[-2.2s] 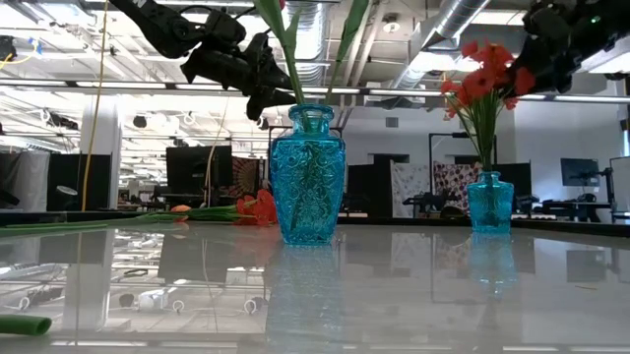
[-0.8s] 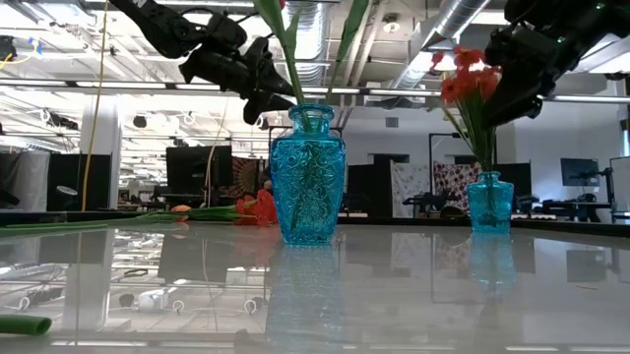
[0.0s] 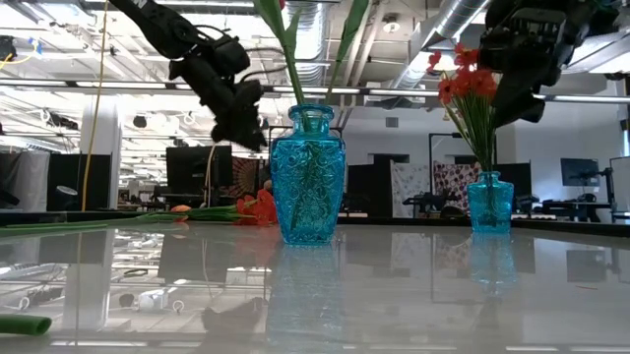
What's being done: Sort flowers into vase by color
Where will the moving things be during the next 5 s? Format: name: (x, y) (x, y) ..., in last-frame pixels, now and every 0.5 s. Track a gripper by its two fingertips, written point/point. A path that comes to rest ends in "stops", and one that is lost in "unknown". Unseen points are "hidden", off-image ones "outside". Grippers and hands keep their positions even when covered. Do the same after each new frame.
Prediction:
red flower bunch: (231, 211) (231, 211) (231, 211) (234, 209) (250, 188) (273, 133) (296, 77) (325, 25) (354, 9) (378, 3) (379, 5)
robot's left gripper: (261, 152)/(266, 147) (199, 197)/(201, 197) (191, 206)/(189, 208) (184, 220)/(182, 222) (205, 195)/(205, 195) (241, 143)/(241, 142) (267, 102)/(266, 101) (305, 51)/(304, 49) (364, 4)/(364, 3) outside outside
robot's right gripper: (493, 106)/(493, 126) (492, 107)/(492, 127) (492, 107)/(492, 127) (491, 108)/(491, 128) (491, 110)/(491, 129) (496, 100)/(495, 123) (517, 79)/(518, 110) (516, 59)/(517, 94) outside/(479, 25) outside outside

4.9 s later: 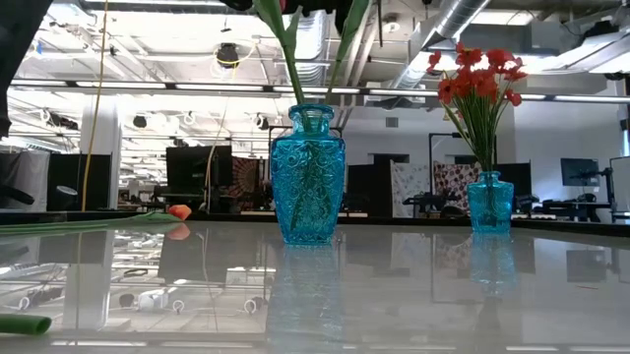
red flower bunch: (379, 5) (380, 7) (380, 9) (381, 11) (381, 12) hidden hidden hidden (505, 42) (513, 56) (512, 69)
robot's left gripper: outside outside outside outside (368, 21)/(368, 7) (348, 49)/(350, 37) (348, 50)/(350, 38) (346, 54)/(348, 41) stops
robot's right gripper: outside outside outside outside outside outside (485, 21)/(485, 24) (491, 45)/(491, 46) (489, 64)/(490, 65) (495, 77)/(496, 77) (492, 90)/(493, 91)

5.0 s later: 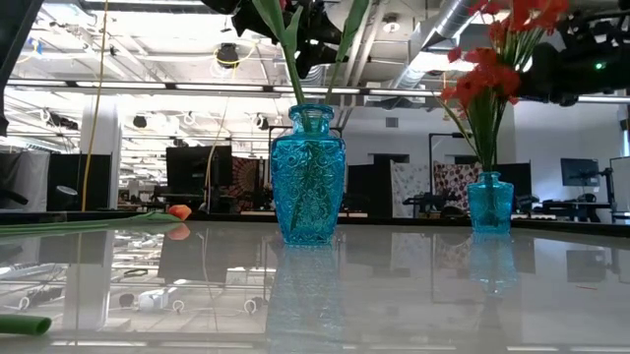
red flower bunch: (480, 111) (488, 109) (496, 108) (498, 108) (493, 110) (490, 108) (485, 106) (475, 106) (467, 108) (460, 109) (457, 110)
red flower bunch: (512, 69) (509, 84) (512, 95) (514, 98) (518, 106) (513, 104) (507, 102) (497, 100) (488, 100) (480, 102) (477, 102)
small blue glass vase: (490, 205) (494, 205) (507, 205) (509, 205) (506, 205) (502, 204) (497, 204) (490, 204) (481, 204) (472, 204) (468, 204)
robot's left gripper: (348, 58)/(350, 44) (350, 55)/(353, 41) (353, 54)/(355, 40) (353, 53)/(356, 39) (351, 56)/(353, 42) (351, 57)/(353, 43) (347, 61)/(349, 48) (346, 62)/(347, 51) (342, 64)/(343, 53) (348, 43)/(345, 30) (354, 12)/outside
robot's right gripper: (492, 90)/(493, 91) (491, 108)/(492, 109) (493, 125)/(494, 126) (495, 129)/(499, 130) (492, 125)/(502, 128) (492, 117)/(500, 124) (488, 130)/(495, 137) (488, 129)/(494, 136) (496, 135)/(503, 143) (496, 109)/(502, 120) (525, 85)/(523, 107)

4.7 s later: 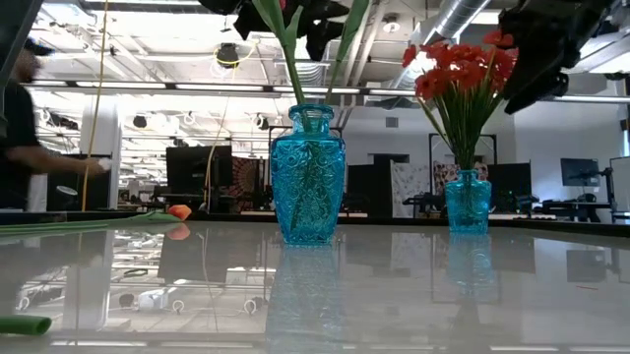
orange tulip: (126, 220) (126, 220) (126, 220) (126, 220) (126, 220) (126, 220) (126, 220) (126, 220) (152, 208) (200, 166) (250, 73)
robot's left gripper: (351, 26)/(347, 12) (357, 7)/outside (361, 2)/outside (292, 61)/(296, 52) (214, 131)/(221, 126) (141, 196)/(155, 195) (120, 214)/(134, 215) (108, 227)/(118, 228) (138, 216)/(138, 216) (194, 177)/(194, 177) (251, 86)/(251, 86)
robot's right gripper: (503, 99)/(507, 113) (536, 75)/(530, 101) (588, 68)/(565, 104) (585, 89)/(562, 119) (547, 82)/(530, 112) (538, 85)/(523, 114) (534, 87)/(521, 115) (533, 87)/(520, 115) (599, 33)/(594, 78) outside outside

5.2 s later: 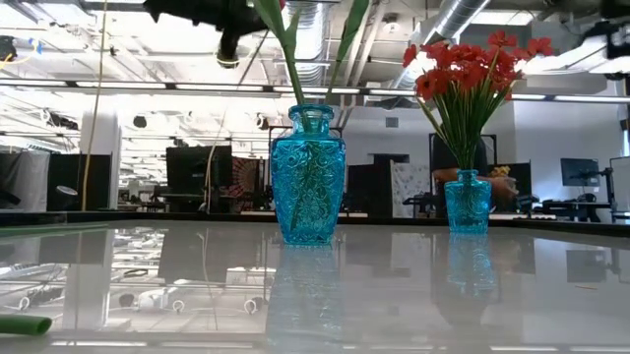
orange tulip: (270, 26) hidden hidden hidden hidden hidden hidden hidden (285, 59) (287, 67) (287, 67)
robot's left gripper: (275, 28)/(275, 28) outside outside outside outside outside outside outside outside outside outside

